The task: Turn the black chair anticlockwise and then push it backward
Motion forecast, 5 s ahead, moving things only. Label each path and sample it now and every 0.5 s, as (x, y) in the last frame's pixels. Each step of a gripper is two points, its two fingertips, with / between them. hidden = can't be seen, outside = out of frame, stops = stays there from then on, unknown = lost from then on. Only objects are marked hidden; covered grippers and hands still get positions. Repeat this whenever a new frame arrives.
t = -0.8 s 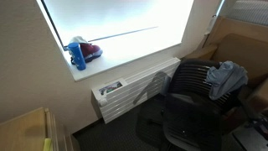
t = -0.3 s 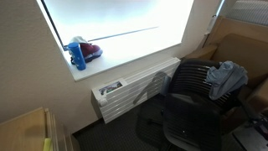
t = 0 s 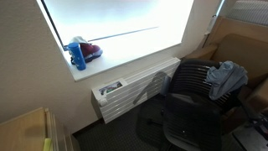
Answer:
grey-blue cloth: (226, 78) (226, 78) (226, 78) (226, 78) (226, 78) (226, 78) (226, 78) (226, 78) (226, 78) (225, 78) (218, 75)
gripper: outside outside outside outside outside outside (259, 84)/(254, 87) (255, 85)/(248, 88) (256, 88)/(248, 90) (243, 84)/(234, 86) (232, 78)/(224, 80)

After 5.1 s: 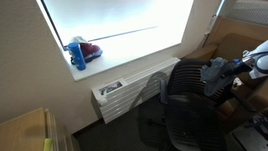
black office chair: (196, 106) (195, 106) (193, 107) (193, 107) (193, 107) (193, 107) (193, 107) (193, 106) (192, 106) (191, 105) (187, 102)
grey-blue cloth: (217, 75) (209, 73) (201, 70) (201, 70) (201, 70) (201, 70) (201, 70) (200, 70) (199, 70) (199, 69) (194, 66)
gripper: (230, 76)/(222, 78) (221, 65)/(213, 67) (224, 63)/(216, 65) (228, 70)/(221, 72) (225, 80)/(220, 83) (219, 83)/(214, 87) (210, 88)/(206, 94) (204, 90)/(201, 96) (182, 79)/(178, 86) (182, 77)/(177, 84) (176, 73)/(171, 79)

